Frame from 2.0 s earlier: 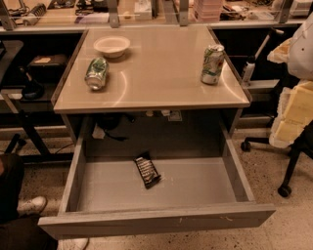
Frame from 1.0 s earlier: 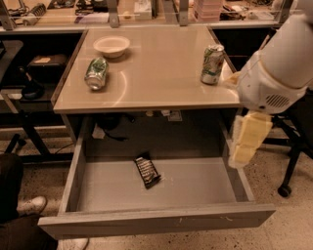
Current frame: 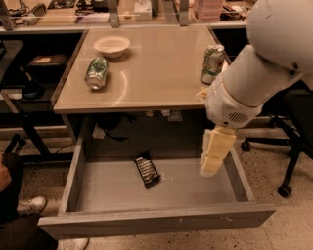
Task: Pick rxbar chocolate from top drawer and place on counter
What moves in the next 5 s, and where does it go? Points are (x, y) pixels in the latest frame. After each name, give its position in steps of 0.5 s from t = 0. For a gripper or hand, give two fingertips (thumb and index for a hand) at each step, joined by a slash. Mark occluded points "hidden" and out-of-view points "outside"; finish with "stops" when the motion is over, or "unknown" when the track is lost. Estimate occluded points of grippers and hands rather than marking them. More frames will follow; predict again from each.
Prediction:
robot gripper with yellow fingers: (205, 174)/(197, 96) (186, 179)/(181, 108) (172, 186)/(166, 117) (159, 189)/(154, 128) (157, 189)/(152, 129) (152, 188)/(145, 131) (147, 187)/(141, 133) (146, 188)/(138, 136) (148, 190)/(138, 140) (152, 193)/(140, 143) (154, 194)/(143, 146)
human hand: (0, 161)/(1, 155) outside (0, 156)/(3, 150) outside (1, 154)/(6, 147) (2, 150)/(9, 142) (1, 144)/(5, 137) (4, 147)/(13, 135) (9, 147)/(19, 135) (14, 145)/(24, 132) (10, 148)/(20, 137)

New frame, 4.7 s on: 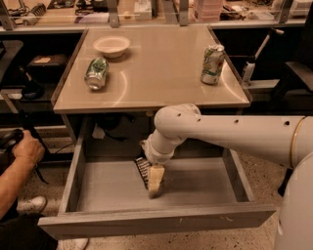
black rxbar chocolate bar: (147, 170) (147, 170) (147, 172) (148, 173) (148, 175) (148, 176) (151, 172) (155, 169) (155, 173) (155, 178) (155, 178)
robot gripper with yellow fingers: (153, 195)/(141, 144) (155, 193)/(143, 147) (154, 191)/(144, 151) (153, 189)/(143, 155) (151, 187)/(143, 160) (152, 187)/(143, 160) (154, 184)/(146, 158) (156, 177)/(150, 156) (156, 163)/(152, 151) (156, 152)/(154, 147) (156, 152)/(154, 147)
human hand: (16, 144)/(26, 131) (8, 150)/(17, 140) outside outside outside outside outside outside outside outside outside

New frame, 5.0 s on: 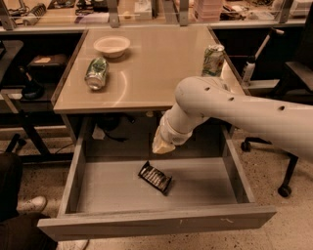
robot gripper with yellow fingers: (156, 152)/(154, 147) (158, 160)/(153, 140) (164, 175)/(156, 120) (163, 176)/(155, 121) (163, 182)/(157, 126) (165, 190)/(161, 133) (164, 193)/(163, 137) (161, 193)/(163, 139) (161, 200)/(164, 146) (162, 208)/(167, 156) (161, 208)/(167, 160)

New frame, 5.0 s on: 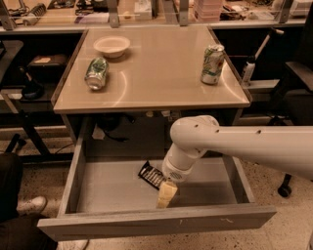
black rxbar chocolate bar: (155, 178) (155, 178) (155, 177) (155, 177) (156, 179) (155, 183) (154, 185) (152, 183) (153, 174) (152, 164) (149, 149)
robot gripper with yellow fingers: (161, 208)/(167, 160) (160, 200)/(166, 167) (160, 193)/(165, 172) (162, 189)/(165, 175) (163, 190)/(165, 177) (163, 192)/(165, 180) (162, 194)/(165, 181) (161, 191)/(163, 178) (162, 183)/(162, 170) (162, 173)/(161, 159) (159, 157)/(158, 144)

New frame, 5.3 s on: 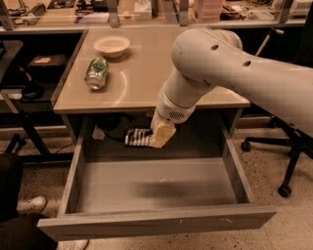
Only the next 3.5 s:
black rxbar chocolate bar: (145, 138) (137, 122) (132, 105) (133, 92) (142, 86) (148, 82) (149, 82) (150, 79)
robot gripper with yellow fingers: (155, 146)/(154, 133) (148, 130)/(147, 117) (143, 112)/(142, 100) (143, 98)/(142, 87) (151, 92)/(150, 81) (156, 88)/(156, 78) (156, 88)/(156, 77) (157, 85)/(158, 74)

